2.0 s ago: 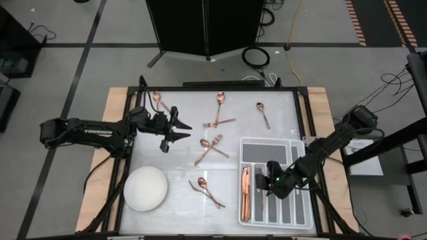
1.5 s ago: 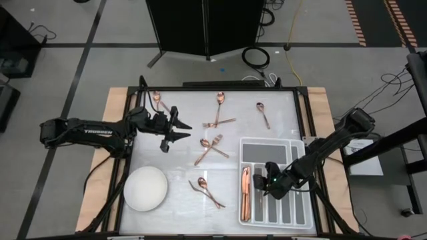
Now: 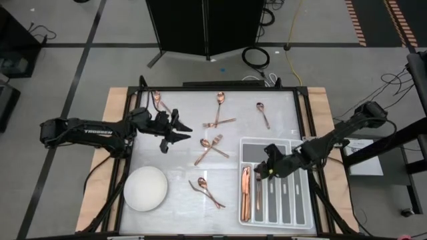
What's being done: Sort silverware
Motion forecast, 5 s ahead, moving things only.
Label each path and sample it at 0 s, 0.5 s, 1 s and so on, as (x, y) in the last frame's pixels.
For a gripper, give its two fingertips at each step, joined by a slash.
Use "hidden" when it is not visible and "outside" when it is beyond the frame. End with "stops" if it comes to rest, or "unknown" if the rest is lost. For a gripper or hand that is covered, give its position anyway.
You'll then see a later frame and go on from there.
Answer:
large copper fork: (219, 123) (219, 123) (219, 123) (218, 123) (218, 123) (221, 121) (224, 118) (233, 133) (250, 173) (256, 185) (258, 188)
robot's left gripper: (193, 131)/(191, 137) (191, 126)/(192, 130) (189, 123)/(191, 128) (189, 124)/(190, 129) (189, 121)/(191, 126) (190, 121)/(191, 126) (190, 121)/(191, 126) (190, 121)/(191, 126) (192, 122)/(192, 128) (194, 126)/(193, 132) (194, 126)/(193, 132)
robot's right gripper: (254, 170)/(256, 169) (245, 140)/(247, 138) (226, 118)/(227, 115) (219, 123)/(219, 120) (219, 124)/(220, 121) (220, 124)/(220, 124) (218, 116)/(218, 115) (231, 127)/(231, 127) (246, 161)/(246, 161) (256, 182)/(256, 182) (260, 183)/(260, 183)

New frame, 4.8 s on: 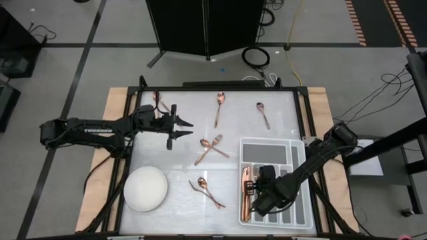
robot's left gripper: (194, 126)/(193, 132) (194, 126)/(193, 132) (194, 126)/(193, 132) (194, 127)/(193, 133) (193, 128)/(193, 134) (193, 130)/(192, 135) (182, 115)/(184, 119) (185, 114)/(187, 118) stops
robot's right gripper: (258, 184)/(259, 184) (262, 186)/(262, 186) (259, 189)/(262, 189) (259, 186)/(262, 186) (226, 166)/(229, 165) (208, 143)/(211, 142) (207, 140)/(208, 138) (207, 146)/(207, 143) (207, 150)/(206, 148) (208, 150)/(206, 148) (209, 147)/(209, 147)

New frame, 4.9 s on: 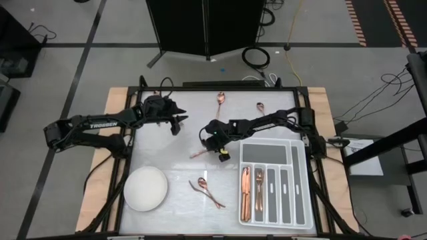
large copper fork: (207, 149) (210, 141) (215, 134) (216, 132) (213, 131) (213, 131) (213, 129) (209, 123) (206, 117) (203, 112) (203, 113)
robot's left gripper: (186, 112)/(188, 117) (188, 116)/(189, 121) (195, 129)/(194, 135) (203, 128)/(202, 133) (204, 124)/(203, 129) (203, 124)/(203, 129) (203, 128)/(203, 128) (199, 121)/(199, 121) (193, 112)/(193, 112) (199, 120)/(199, 121) (199, 121)/(199, 121)
robot's right gripper: (209, 149)/(209, 148) (206, 141)/(206, 141) (213, 134)/(213, 134) (213, 132)/(213, 131) (208, 130)/(208, 130) (208, 130)/(208, 130) (208, 130)/(208, 130) (213, 115)/(214, 112) (224, 109)/(225, 106) (205, 119)/(205, 112) (197, 121)/(197, 113)

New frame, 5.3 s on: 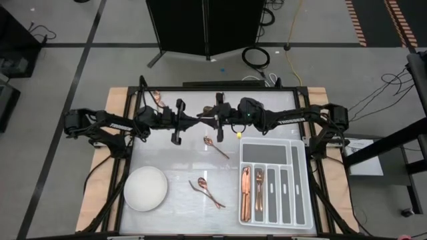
large copper fork: (204, 114) (204, 113) (211, 104) (225, 131) (238, 154) (251, 176) (258, 189) (258, 191) stops
robot's left gripper: (199, 121)/(199, 121) (201, 121)/(200, 124) (201, 117)/(201, 126) (200, 116)/(200, 125) (199, 123)/(198, 131) (200, 132)/(198, 140) (201, 135)/(199, 143) (201, 135)/(199, 143) (201, 135)/(199, 143) (201, 135)/(199, 143) (200, 142)/(196, 151)
robot's right gripper: (197, 118)/(197, 115) (197, 117)/(197, 117) (206, 106)/(206, 106) (222, 134)/(222, 134) (242, 171)/(242, 171) (256, 191)/(256, 191) (261, 193)/(261, 193) (259, 196)/(259, 196) (258, 196)/(259, 196) (256, 197)/(257, 196) (245, 184)/(246, 183)

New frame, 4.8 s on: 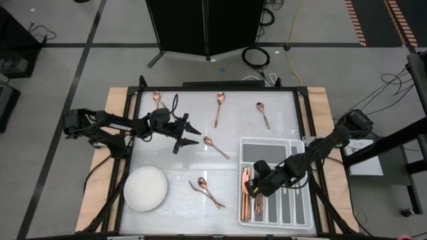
small copper fork: (172, 114) (172, 114) (172, 114) (172, 114) (172, 114) (172, 114) (181, 114) (192, 115) (193, 136) (195, 158) (204, 147)
robot's left gripper: (201, 135)/(199, 143) (193, 162)/(186, 169) (189, 123)/(188, 132) (181, 93)/(181, 101) (173, 105)/(170, 112) (172, 111)/(168, 116) (170, 114)/(169, 114) (181, 111)/(181, 111) (194, 133)/(194, 133) (201, 158)/(201, 158) (204, 148)/(204, 148)
robot's right gripper: (250, 189)/(252, 189) (232, 169)/(233, 168) (229, 170)/(230, 168) (228, 175)/(228, 173) (230, 183)/(231, 182) (229, 181)/(230, 179) (228, 178)/(229, 176) (228, 177)/(228, 175) (225, 163)/(226, 161) (205, 151)/(206, 149) (207, 156)/(207, 152)

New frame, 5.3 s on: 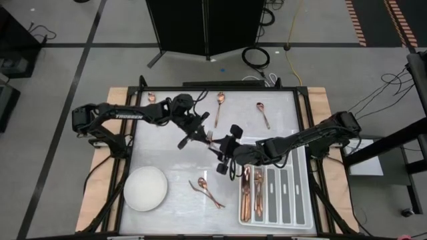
small copper fork: (209, 140) (209, 140) (210, 141) (214, 155) (216, 169) (221, 167) (239, 178) (256, 190) (263, 194) stops
robot's left gripper: (210, 144)/(210, 144) (212, 144)/(212, 144) (211, 145)/(211, 145) (209, 137)/(204, 143) (194, 165)/(183, 168) (205, 144)/(199, 150) (202, 141)/(197, 147) stops
robot's right gripper: (209, 148)/(211, 142) (211, 144)/(213, 138) (209, 141)/(209, 141) (218, 144)/(218, 144) (214, 172)/(214, 172) (217, 162)/(217, 162) (250, 173)/(250, 173) (265, 183)/(265, 183) (265, 185)/(265, 185) (264, 187)/(266, 186) (254, 185)/(258, 183)

